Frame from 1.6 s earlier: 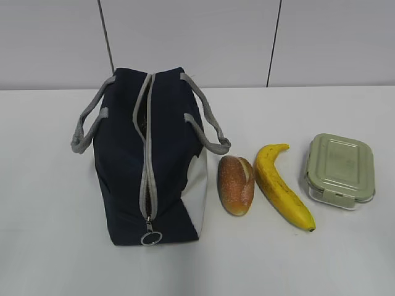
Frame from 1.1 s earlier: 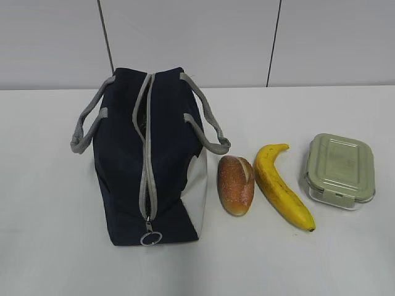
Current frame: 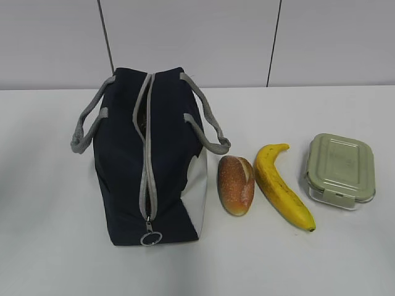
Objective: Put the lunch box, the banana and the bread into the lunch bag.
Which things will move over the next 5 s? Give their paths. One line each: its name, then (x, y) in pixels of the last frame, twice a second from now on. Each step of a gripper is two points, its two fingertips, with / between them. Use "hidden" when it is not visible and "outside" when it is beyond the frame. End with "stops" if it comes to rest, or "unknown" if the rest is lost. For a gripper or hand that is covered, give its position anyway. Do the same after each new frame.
robot's left gripper: outside (24, 93)/(58, 81) (85, 90)/(115, 78) (105, 116)/(128, 108) (116, 108)/(116, 108) stops
robot's right gripper: outside outside outside outside outside outside outside outside (386, 176)/outside (370, 159)/(393, 170) (377, 166)/outside

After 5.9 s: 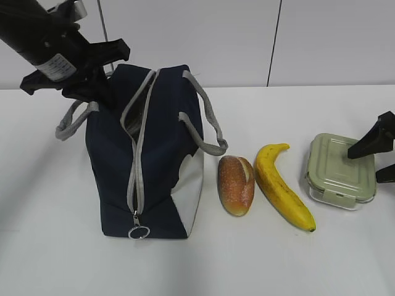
navy lunch bag: (145, 153) (145, 153) (145, 153) (145, 153) (146, 152) (151, 151) (159, 149) (164, 149) (165, 149) (161, 149) (157, 149)
green-lidded lunch box: (340, 171) (335, 170) (330, 169) (322, 151) (303, 89) (227, 37) (187, 60) (195, 102) (178, 128) (168, 137) (162, 147)
robot's left gripper: (116, 106)/(116, 106) (115, 107)/(116, 106) (115, 107)/(116, 107) (115, 107)/(116, 107) (118, 106)/(118, 106) (128, 103)/(128, 103) (136, 98)/(136, 98) (137, 96)/(137, 96) (137, 95)/(137, 95) (135, 95)/(135, 95) (135, 98)/(135, 98)
robot's right gripper: (353, 160)/(378, 179) (345, 170)/(368, 189) (342, 169)/(359, 186) (335, 156)/(346, 171) (318, 94)/(324, 111) (236, 28)/(242, 51) (197, 60)/(209, 80) (205, 95)/(220, 111) (179, 128)/(196, 142) (163, 130)/(178, 145) (163, 147)/(178, 161)

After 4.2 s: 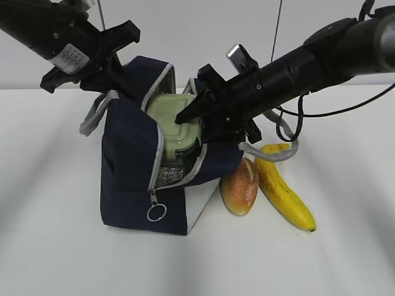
navy lunch bag: (164, 149) (159, 149) (156, 150) (156, 150) (153, 150) (148, 151) stops
green-lidded lunch box: (171, 131) (165, 142) (161, 149) (159, 154) (158, 160) (151, 161) stops
yellow banana: (281, 187) (281, 187) (281, 187) (281, 187) (281, 187) (281, 187) (281, 187) (281, 187) (281, 188) (282, 189) (270, 180)
robot's left gripper: (136, 95)/(136, 95) (135, 97)/(135, 97) (134, 99)/(134, 99) (133, 101)/(133, 101) (125, 107)/(125, 107) (116, 112)/(116, 112) (114, 114)/(114, 114) stops
robot's right gripper: (174, 126)/(189, 141) (163, 144)/(178, 158) (162, 149)/(178, 163) (155, 145)/(172, 161) (160, 96)/(181, 109) (248, 116)/(275, 116) (271, 150)/(297, 146) (268, 189)/(295, 180) (264, 196)/(287, 188) (261, 199)/(284, 191) (265, 197)/(279, 192)

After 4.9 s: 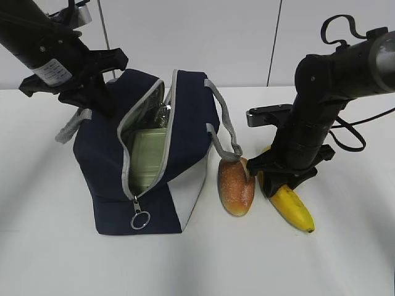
yellow banana: (282, 189) (230, 150) (178, 111) (159, 103) (162, 115) (155, 138) (150, 149) stops
robot's right gripper: (265, 198)/(279, 193) (278, 145)/(293, 140) (172, 89)/(187, 96) (134, 118)/(149, 126) (145, 119)/(159, 127) (137, 113)/(166, 129) (147, 86)/(176, 100) (203, 108)/(234, 111) (232, 180)/(264, 179) (226, 203)/(263, 202) (215, 187)/(250, 186)

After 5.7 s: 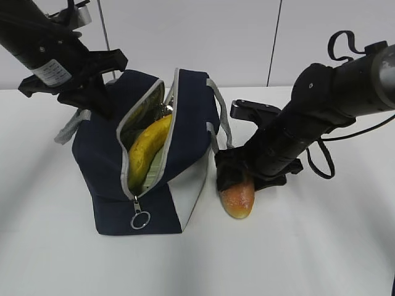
navy lunch bag: (146, 152) (146, 152) (144, 152) (145, 152) (146, 153) (147, 153) (146, 152) (146, 152) (152, 150) (160, 148) (173, 146)
yellow banana: (149, 149) (149, 149) (147, 150) (147, 151) (147, 153) (147, 153) (146, 152) (146, 152) (154, 148) (166, 142) (181, 138)
brown bread roll: (236, 188) (281, 164) (212, 96) (176, 94) (156, 114) (154, 141) (160, 145) (161, 146) (168, 145) (178, 143) (185, 141)
robot's left gripper: (113, 116)/(113, 116) (113, 116)/(113, 116) (113, 116)/(113, 116) (113, 116)/(113, 116) (113, 116)/(113, 116) (113, 116)/(113, 116) (113, 116)/(113, 116) (113, 116)/(113, 116) (113, 116)/(113, 116) (121, 113)/(121, 113) (173, 96)/(173, 96)
robot's right gripper: (219, 195)/(244, 194) (263, 171)/(289, 168) (191, 91)/(214, 105) (147, 84)/(169, 104) (142, 106)/(164, 125) (140, 107)/(166, 131) (153, 53)/(174, 77) (196, 88)/(223, 99) (188, 102)/(214, 113) (195, 112)/(195, 112) (224, 87)/(224, 87)

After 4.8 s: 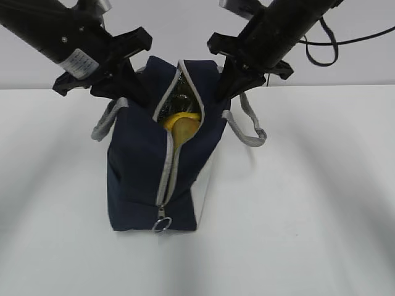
navy lunch bag: (165, 146) (188, 147) (210, 147) (220, 148) stops
yellow banana: (175, 138) (193, 138) (212, 137) hidden hidden hidden hidden hidden hidden hidden hidden
robot's left gripper: (150, 103)/(150, 103) (200, 91)/(200, 91) (202, 95)/(203, 95) (184, 106)/(212, 98) (162, 73)/(192, 68) (141, 107)/(170, 108) (128, 96)/(156, 99) (127, 96)/(153, 100) (125, 97)/(151, 101) (122, 97)/(148, 102) (121, 98)/(147, 104)
robot's right gripper: (213, 100)/(214, 100) (238, 80)/(239, 80) (237, 91)/(244, 91) (230, 82)/(253, 84) (267, 88)/(293, 88) (295, 186)/(316, 175) (278, 286)/(284, 253) (271, 263)/(280, 233) (250, 258)/(257, 230) (239, 272)/(246, 239) (231, 277)/(240, 245)

